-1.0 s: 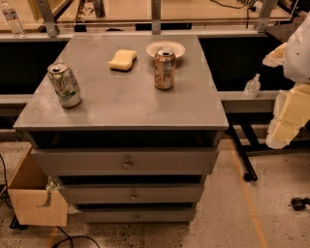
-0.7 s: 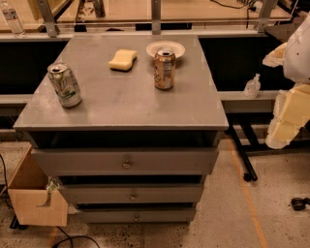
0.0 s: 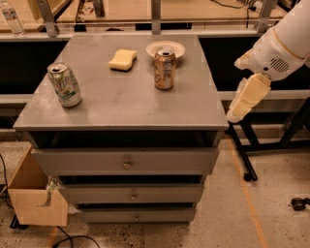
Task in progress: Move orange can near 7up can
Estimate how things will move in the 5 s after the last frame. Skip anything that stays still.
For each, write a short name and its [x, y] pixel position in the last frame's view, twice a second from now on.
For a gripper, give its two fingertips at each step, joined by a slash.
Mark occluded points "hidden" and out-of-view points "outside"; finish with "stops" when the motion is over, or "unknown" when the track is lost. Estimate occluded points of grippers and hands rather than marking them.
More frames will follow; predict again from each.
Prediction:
orange can: [165, 68] [165, 68] [165, 68] [165, 68] [165, 68] [165, 68] [165, 68] [164, 69] [161, 71] [156, 64] [155, 62]
robot gripper: [232, 119]/[236, 64] [224, 115]/[229, 61] [203, 102]/[211, 52] [183, 93]/[200, 47] [171, 88]/[196, 45] [164, 82]/[192, 43] [157, 79]/[187, 42] [151, 77]/[173, 47] [150, 72]/[159, 56] [147, 66]/[156, 49] [147, 64]/[155, 46]

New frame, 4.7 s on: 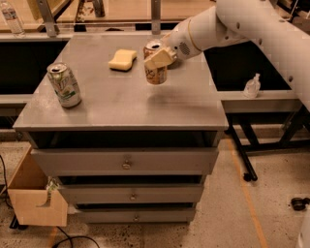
orange can: [155, 62] [156, 62] [141, 64] [118, 67] [105, 72] [96, 79] [88, 85] [87, 85] stops
robot gripper: [146, 63]/[155, 46] [147, 65]/[155, 46] [132, 68]/[139, 47] [109, 72]/[114, 50] [95, 77]/[101, 55] [86, 82]/[92, 61] [77, 88]/[84, 68] [76, 88]/[84, 68] [75, 88]/[84, 68] [75, 92]/[85, 66] [76, 103]/[90, 61]

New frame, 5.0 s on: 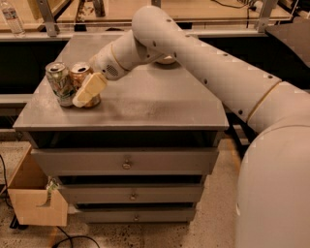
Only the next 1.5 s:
robot gripper: [76, 103]/[90, 61] [81, 95]/[93, 46] [102, 89]/[111, 38] [121, 86]/[128, 35]

